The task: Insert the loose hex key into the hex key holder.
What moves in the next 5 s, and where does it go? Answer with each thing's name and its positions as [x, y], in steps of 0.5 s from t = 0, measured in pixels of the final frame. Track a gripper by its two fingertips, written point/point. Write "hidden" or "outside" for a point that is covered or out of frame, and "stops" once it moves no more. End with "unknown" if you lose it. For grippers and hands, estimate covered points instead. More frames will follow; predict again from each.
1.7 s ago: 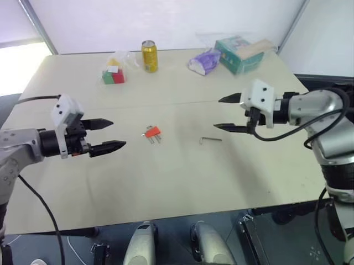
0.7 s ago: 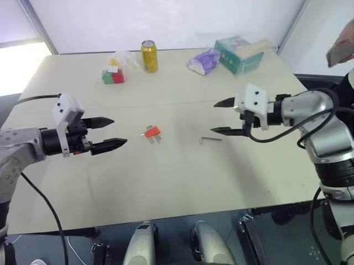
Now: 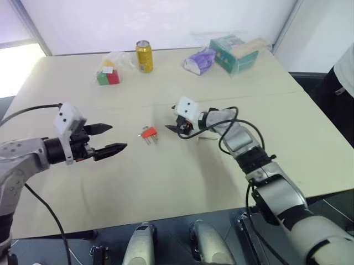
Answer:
orange hex key holder: [149, 134] [147, 135] [144, 136] [143, 136] [142, 137] [142, 137] [141, 137] [140, 137] [139, 132] [145, 110] [145, 105]
left gripper: [113, 127]/[128, 145] [110, 127]/[126, 145] [108, 127]/[124, 145] [106, 128]/[123, 145] [105, 127]/[123, 144] [105, 127]/[122, 144] [105, 126]/[122, 144] [105, 126]/[122, 144] [106, 123]/[124, 141] [117, 105]/[133, 123] [136, 94]/[148, 113]
right gripper: [171, 108]/[164, 126] [162, 115]/[156, 132] [152, 123]/[147, 138] [147, 129]/[142, 144] [150, 129]/[144, 143] [153, 128]/[146, 142] [155, 129]/[146, 142] [148, 131]/[141, 144] [145, 128]/[141, 137] [149, 104]/[151, 115] [150, 97]/[153, 110]

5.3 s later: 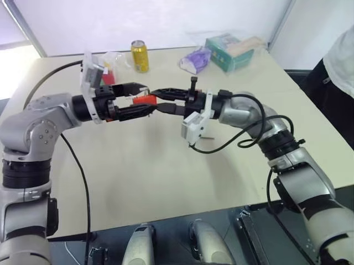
orange hex key holder: [145, 101] [146, 98] [148, 98] [152, 97] [153, 98] [152, 99] [150, 100] [149, 101] [149, 97] [149, 74] [155, 61]
silver L-shaped hex key: [203, 138] [203, 138] [203, 138] [203, 138] [204, 138] [205, 138] [206, 138] [206, 138] [206, 121] [204, 44] [185, 21]
left gripper: [148, 87]/[157, 107] [146, 88]/[159, 108] [147, 88]/[157, 104] [149, 94]/[154, 97] [150, 95]/[155, 99] [150, 97]/[154, 99] [148, 98]/[153, 100] [146, 99]/[151, 101] [146, 94]/[151, 97] [147, 73]/[151, 75] [153, 60]/[158, 62]
right gripper: [150, 93]/[154, 107] [152, 89]/[155, 103] [153, 89]/[157, 103] [156, 86]/[158, 102] [166, 91]/[169, 114] [195, 110]/[197, 135] [196, 120]/[200, 143] [199, 130]/[198, 140] [199, 117]/[199, 119] [204, 36]/[206, 36] [185, 8]/[189, 7]

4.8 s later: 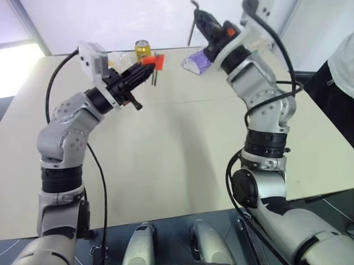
orange hex key holder: [153, 63] [158, 57] [158, 57] [158, 56] [158, 55] [158, 55] [159, 56] [159, 56] [160, 55] [156, 38] [154, 24]
silver L-shaped hex key: [193, 22] [172, 19] [165, 15] [168, 15] [169, 20] [169, 21] [170, 21] [170, 22] [171, 19] [173, 8] [172, 2]
left gripper: [151, 63]/[155, 65] [157, 56]/[161, 57] [157, 56]/[161, 57] [156, 56]/[161, 57] [157, 54]/[161, 55] [157, 54]/[161, 55] [157, 54]/[161, 55] [157, 54]/[162, 55] [158, 53]/[163, 54] [154, 36]/[159, 36] [151, 22]/[156, 22]
right gripper: [194, 10]/[197, 9] [171, 5]/[175, 4] [165, 1]/[169, 0] [166, 1]/[170, 0] [168, 6]/[172, 5] [168, 6]/[172, 5] [168, 7]/[172, 7] [168, 8]/[172, 8] [170, 5]/[174, 4] [173, 1]/[178, 1] [173, 0]/[178, 0]

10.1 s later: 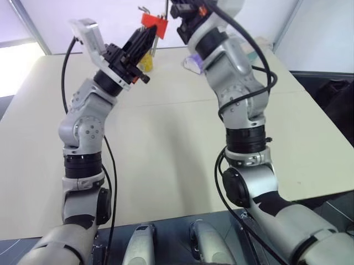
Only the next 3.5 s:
orange hex key holder: [154, 27] [153, 28] [153, 26] [154, 25] [161, 37] [182, 78] [197, 115] [197, 137]
silver L-shaped hex key: [166, 3] [168, 4] [163, 19] [161, 28] [167, 42] [186, 83] [199, 120] [199, 141]
left gripper: [152, 25]/[157, 25] [150, 26]/[155, 26] [151, 24]/[156, 24] [152, 23]/[157, 23] [159, 36]/[163, 36] [180, 77]/[184, 78] [194, 113]/[198, 115] [194, 135]/[198, 137]
right gripper: [165, 0]/[171, 0] [168, 0]/[174, 0] [156, 0]/[178, 0] [152, 3]/[183, 3] [186, 33]/[215, 29] [223, 55]/[252, 44] [233, 61]/[264, 47] [233, 62]/[265, 48]

